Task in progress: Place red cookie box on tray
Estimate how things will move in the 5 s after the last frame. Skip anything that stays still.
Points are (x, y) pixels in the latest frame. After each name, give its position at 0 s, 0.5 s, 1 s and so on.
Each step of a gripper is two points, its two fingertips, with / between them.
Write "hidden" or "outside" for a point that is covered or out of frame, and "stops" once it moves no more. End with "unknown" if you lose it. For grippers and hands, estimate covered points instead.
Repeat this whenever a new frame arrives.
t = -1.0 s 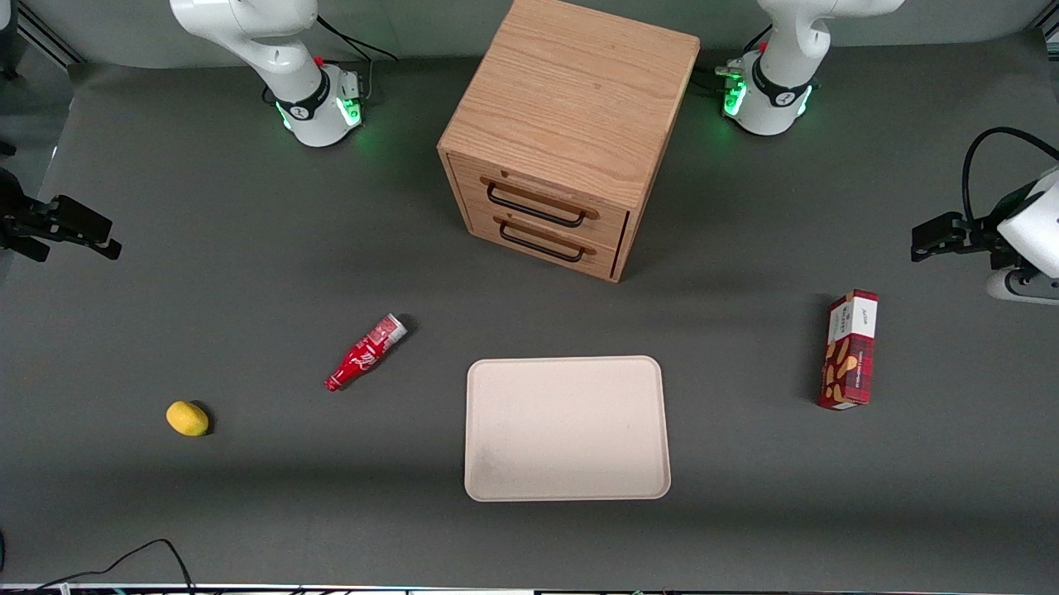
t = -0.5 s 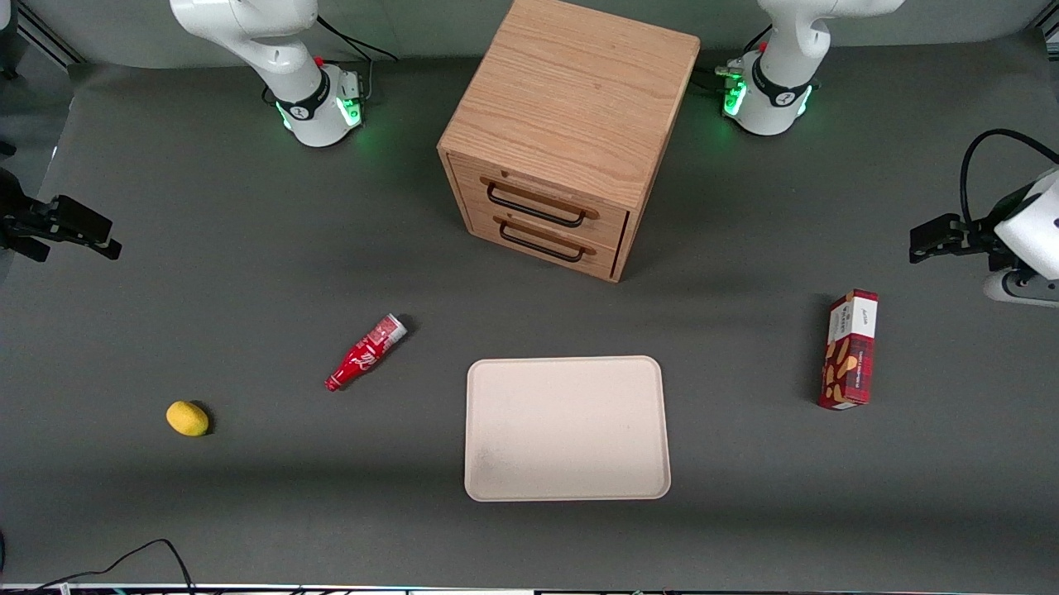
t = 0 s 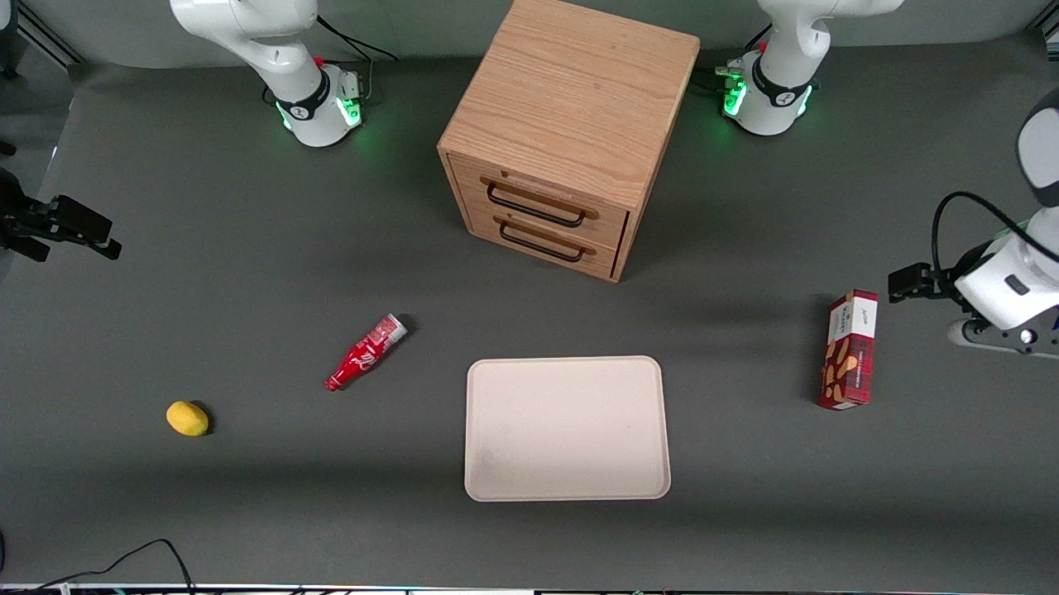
red cookie box: (849, 350) (849, 350) (849, 350) (849, 350) (849, 350) (853, 350) (859, 349) (827, 356) (754, 370) (681, 385) (637, 403)
gripper: (893, 298)/(960, 307) (873, 331)/(931, 341) (840, 343)/(891, 353) (838, 349)/(888, 361) (836, 349)/(884, 360) (847, 354)/(866, 359) (848, 355)/(865, 360) (874, 335)/(894, 340) (859, 318)/(883, 322) (683, 365)/(704, 367) (625, 416)/(644, 417)

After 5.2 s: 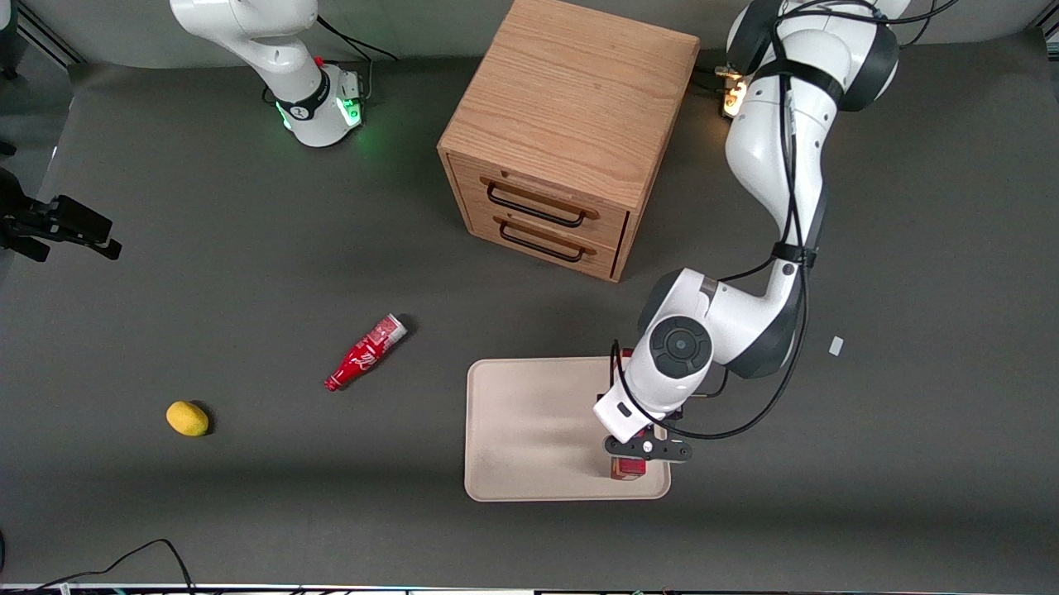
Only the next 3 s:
gripper: (622, 420)/(640, 421) (622, 428)/(640, 430) (615, 428)/(651, 431) (609, 427)/(658, 432) (611, 422)/(661, 425) (657, 363)/(720, 366) (818, 279)/(887, 286)

